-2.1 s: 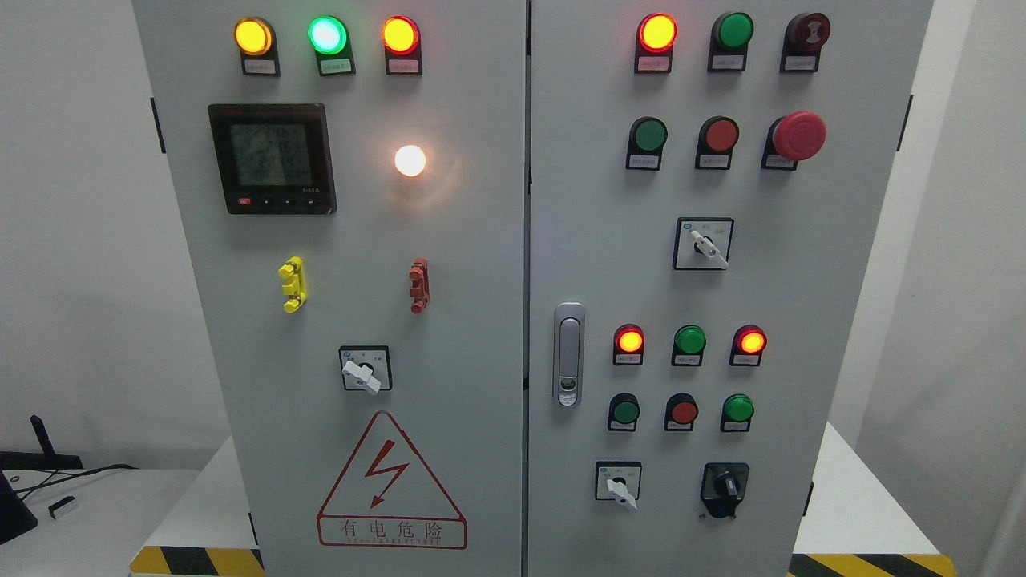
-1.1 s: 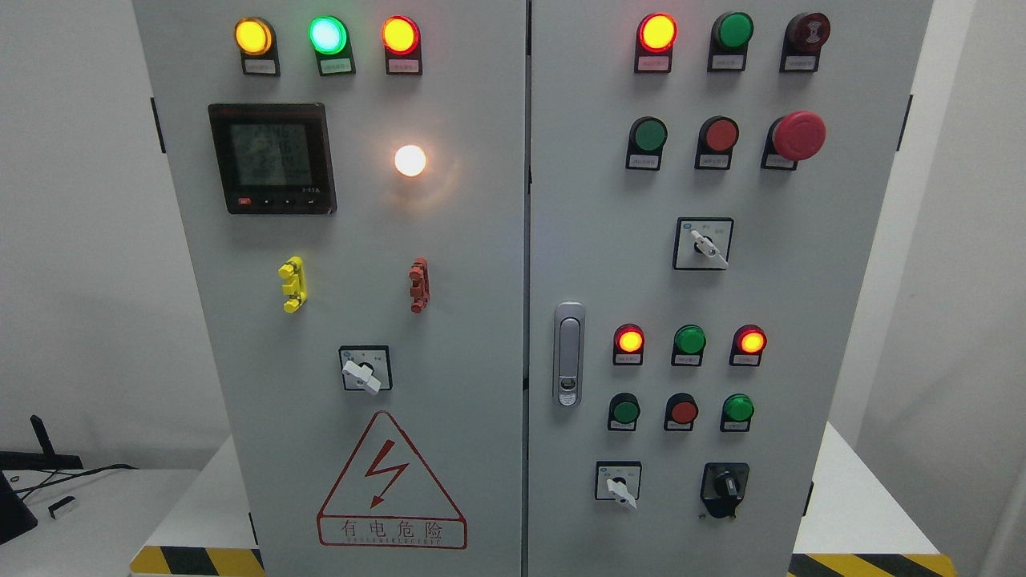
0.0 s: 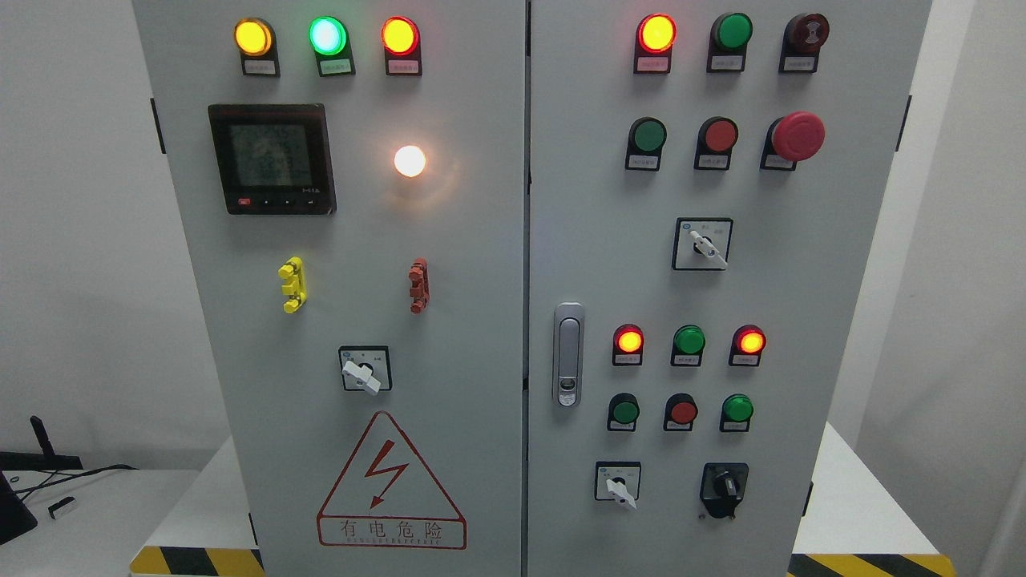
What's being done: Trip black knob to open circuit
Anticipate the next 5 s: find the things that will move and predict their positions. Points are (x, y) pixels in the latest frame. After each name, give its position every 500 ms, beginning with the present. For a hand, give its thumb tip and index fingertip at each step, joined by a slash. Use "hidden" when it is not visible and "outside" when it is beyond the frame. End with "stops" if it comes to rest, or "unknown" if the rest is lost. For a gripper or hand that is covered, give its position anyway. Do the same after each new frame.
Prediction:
robot's right hand: outside outside outside outside outside outside outside outside outside outside (746, 570)

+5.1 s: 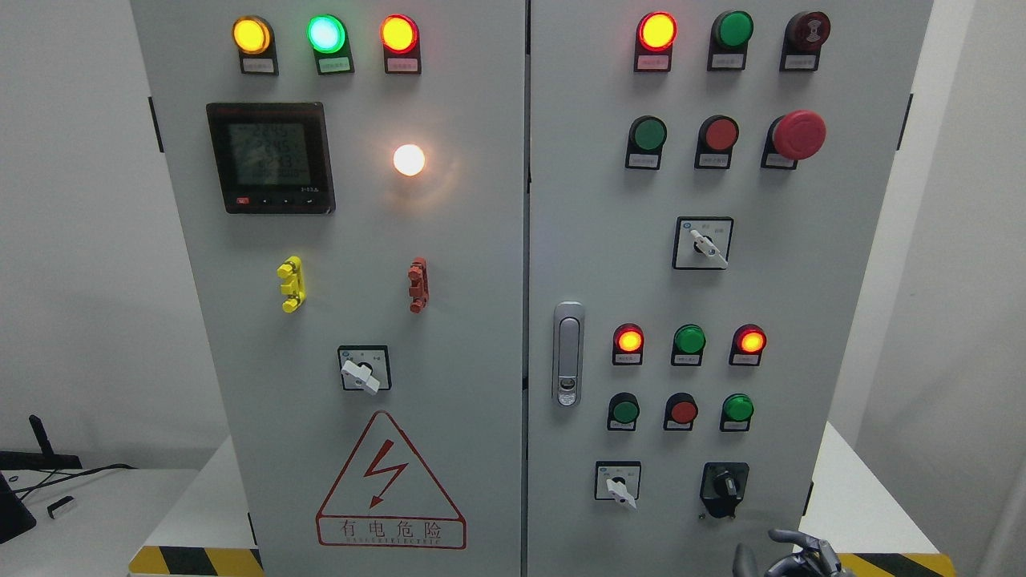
right robot hand: (741, 547)/(771, 534) (734, 534)/(763, 523) (729, 524)/(756, 514) (724, 518)/(750, 508) (721, 515)/(747, 506) (720, 512)/(746, 504) (719, 510)/(744, 501) stops

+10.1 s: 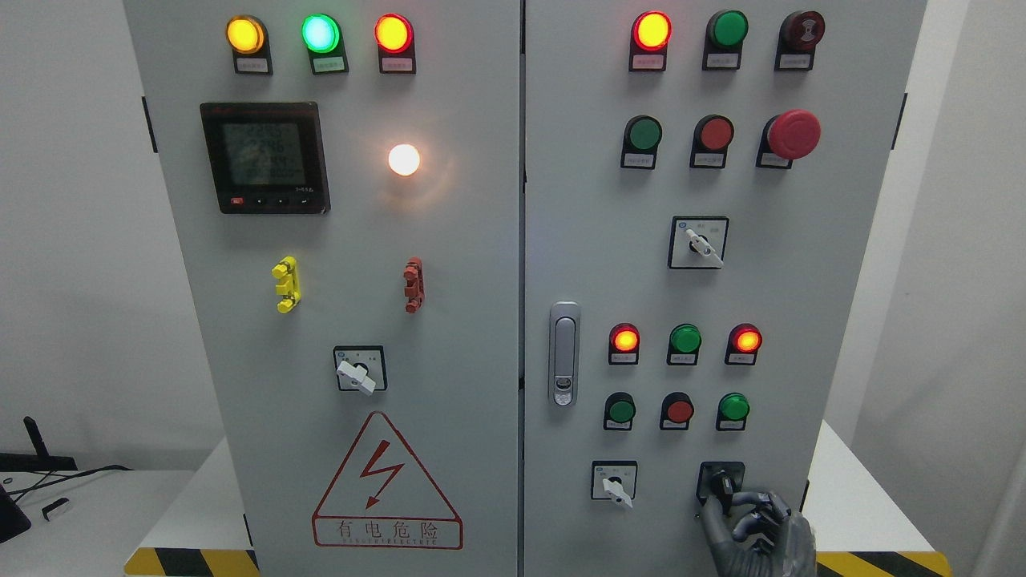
black rotary knob: (723, 489) (723, 489) (720, 487) (713, 486) (710, 486) (707, 485) (703, 484) (701, 484) stops
right robot hand: (710, 500)/(733, 497) (709, 500)/(733, 497) (705, 498)/(729, 497) (699, 497)/(723, 495) (696, 496)/(720, 495) (692, 495)/(716, 494) (689, 495)/(713, 494) (686, 495)/(711, 493) stops

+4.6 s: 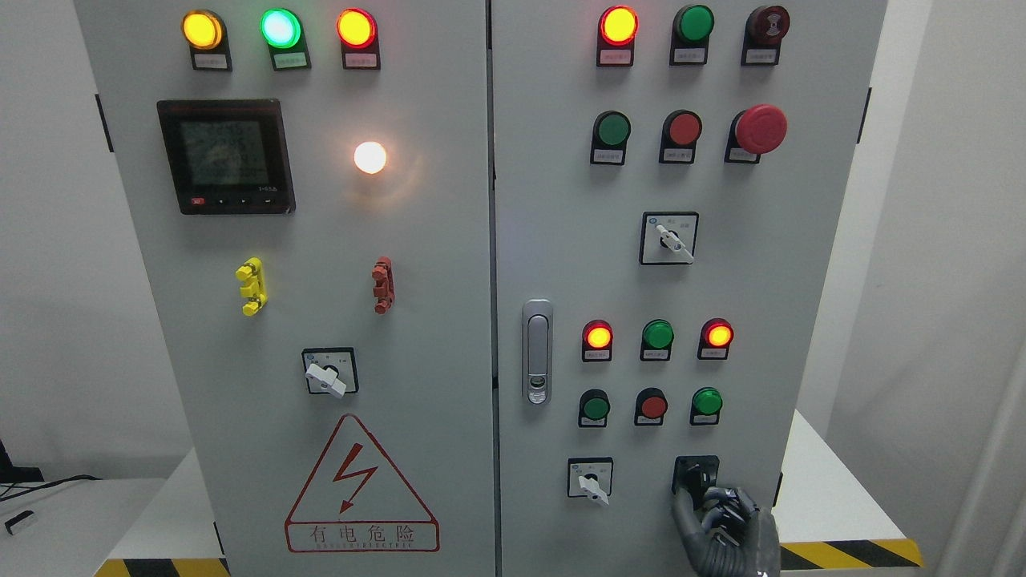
black rotary knob: (697, 482) (694, 481) (691, 481) (686, 481) (682, 481) (680, 481) (678, 481) stops
right robot hand: (681, 492)/(707, 492) (678, 492)/(704, 491) (675, 491)/(700, 490) (670, 490)/(696, 490) (666, 490)/(692, 490) (664, 490)/(690, 490) (662, 489)/(689, 490) (660, 489)/(688, 490) stops

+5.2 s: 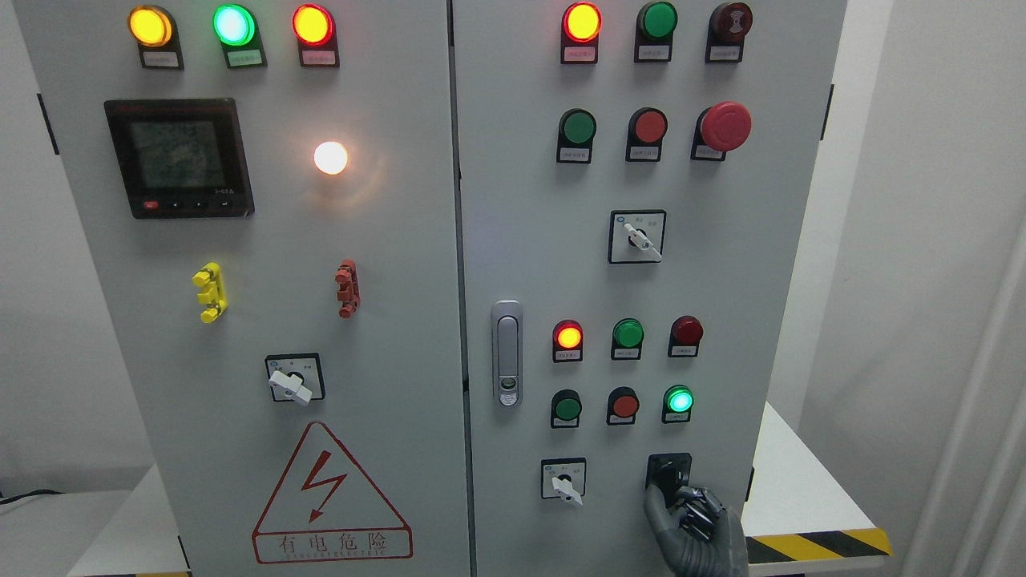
right robot hand: (652, 489)/(681, 490) (651, 489)/(680, 490) (654, 489)/(683, 490) (656, 489)/(687, 490) (657, 490)/(689, 489) (657, 490)/(689, 489) (659, 490)/(691, 490) (661, 490)/(693, 490) (663, 490)/(696, 490) stops

